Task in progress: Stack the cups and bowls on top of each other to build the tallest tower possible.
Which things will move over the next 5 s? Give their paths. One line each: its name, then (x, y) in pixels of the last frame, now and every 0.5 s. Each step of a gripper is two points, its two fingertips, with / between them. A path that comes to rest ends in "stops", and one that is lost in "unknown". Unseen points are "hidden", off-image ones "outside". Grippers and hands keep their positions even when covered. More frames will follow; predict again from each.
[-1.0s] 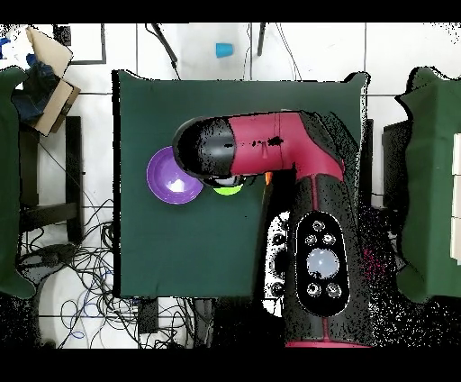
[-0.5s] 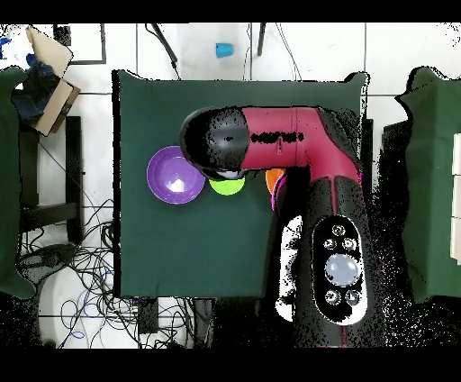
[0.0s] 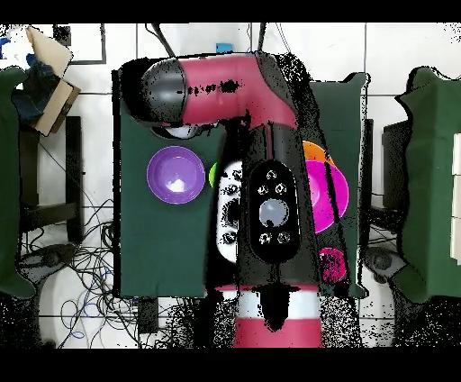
gripper: (199, 107)/(216, 112) (168, 86)/(184, 91) (179, 89)/(193, 94) (184, 100)/(197, 104) (161, 104)/(174, 109) (158, 116)/(170, 122) (169, 129)/(181, 134) (168, 132)/(179, 137) (161, 134)/(173, 139) (160, 135)/(172, 140) (161, 139)/(172, 144)

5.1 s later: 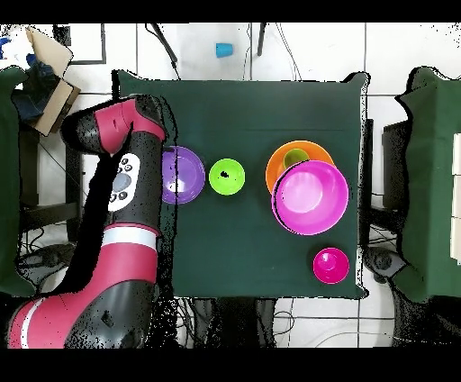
purple bowl: (176, 175) (176, 175) (177, 174) (187, 163) (186, 157) (188, 151) (202, 140) (224, 130) hidden (288, 130) (312, 133)
small lime green bowl: (227, 177) (227, 177) (228, 177) (235, 176) (237, 176) (237, 176) (237, 176) (237, 176) hidden (237, 176) (237, 176)
gripper: (160, 140)/(171, 145) (158, 144)/(169, 150) (162, 147)/(169, 150) (166, 145)/(166, 145) (161, 135)/(161, 135) (161, 128)/(161, 128) (177, 106)/(177, 106) (209, 92)/(209, 92) (242, 91)/(242, 91) (281, 88)/(281, 88) (309, 88)/(309, 88)

